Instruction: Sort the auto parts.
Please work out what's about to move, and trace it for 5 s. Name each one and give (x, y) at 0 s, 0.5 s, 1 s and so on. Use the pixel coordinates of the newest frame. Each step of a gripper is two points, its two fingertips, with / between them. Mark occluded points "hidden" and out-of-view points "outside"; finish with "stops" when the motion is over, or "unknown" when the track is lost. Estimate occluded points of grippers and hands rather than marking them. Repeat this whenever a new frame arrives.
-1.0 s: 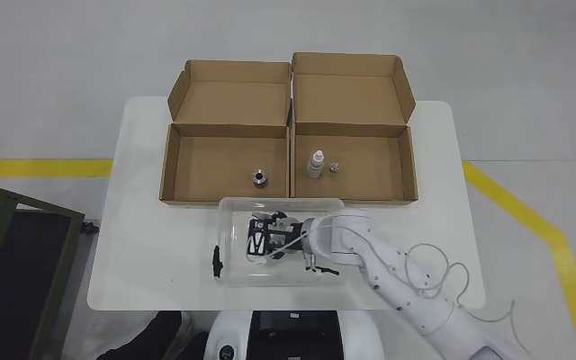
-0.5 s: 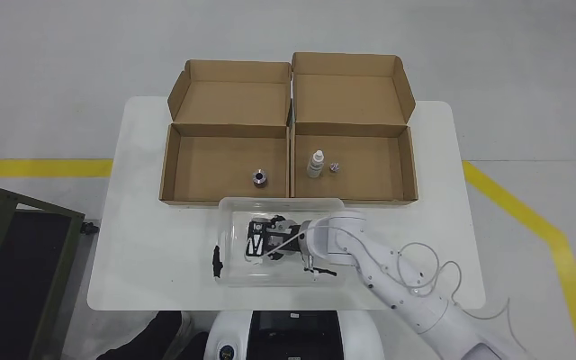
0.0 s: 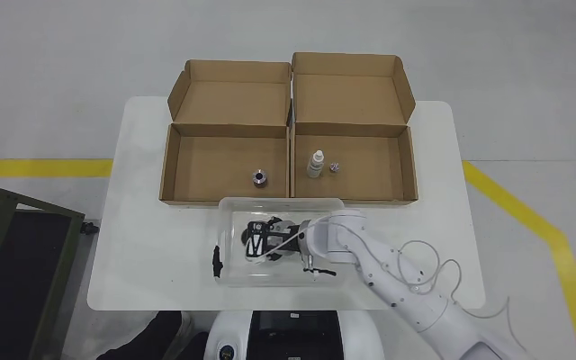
dark metal cylindrical sleeve: (251, 238) (246, 238) (240, 233) (240, 218) (247, 200) (251, 184) (236, 185) (224, 186) (213, 173) (219, 166) (227, 169)
robot's right gripper: (250, 251)/(253, 225) (243, 253)/(246, 226) (235, 252)/(239, 222) (232, 237)/(236, 203) (238, 222)/(244, 182) (242, 206)/(249, 162) (225, 207)/(233, 168) (214, 204)/(223, 172) (204, 192)/(213, 163) (211, 179)/(222, 155) (219, 179)/(230, 157)

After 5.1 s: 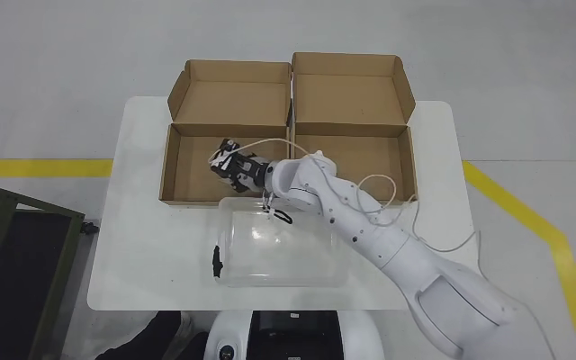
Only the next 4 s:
robot's right gripper: (220, 180)/(231, 158) (223, 182)/(233, 161) (223, 186)/(236, 159) (206, 189)/(225, 142) (213, 203)/(235, 139) (255, 204)/(281, 140) (315, 202)/(351, 144) (356, 216)/(401, 167) (380, 234)/(432, 192)

